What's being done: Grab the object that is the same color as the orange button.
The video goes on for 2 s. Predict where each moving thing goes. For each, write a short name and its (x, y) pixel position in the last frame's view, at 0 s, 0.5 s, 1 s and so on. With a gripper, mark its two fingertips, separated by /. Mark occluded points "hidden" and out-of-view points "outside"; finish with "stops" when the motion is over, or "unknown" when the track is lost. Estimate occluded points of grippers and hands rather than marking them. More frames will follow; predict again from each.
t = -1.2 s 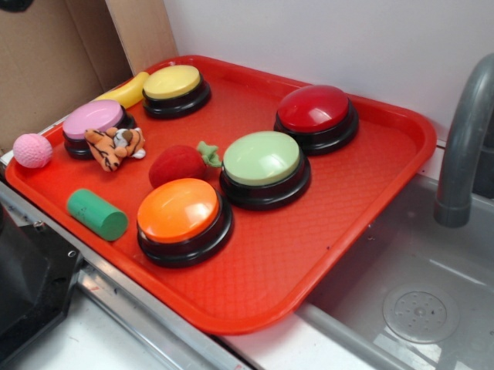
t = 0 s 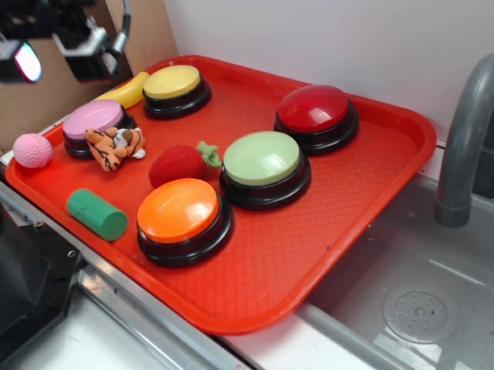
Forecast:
robot's right gripper: (36, 79)/(99, 76) (65, 128)/(124, 116) (75, 146)/(129, 132) (83, 162)/(134, 146) (93, 165)/(132, 153)

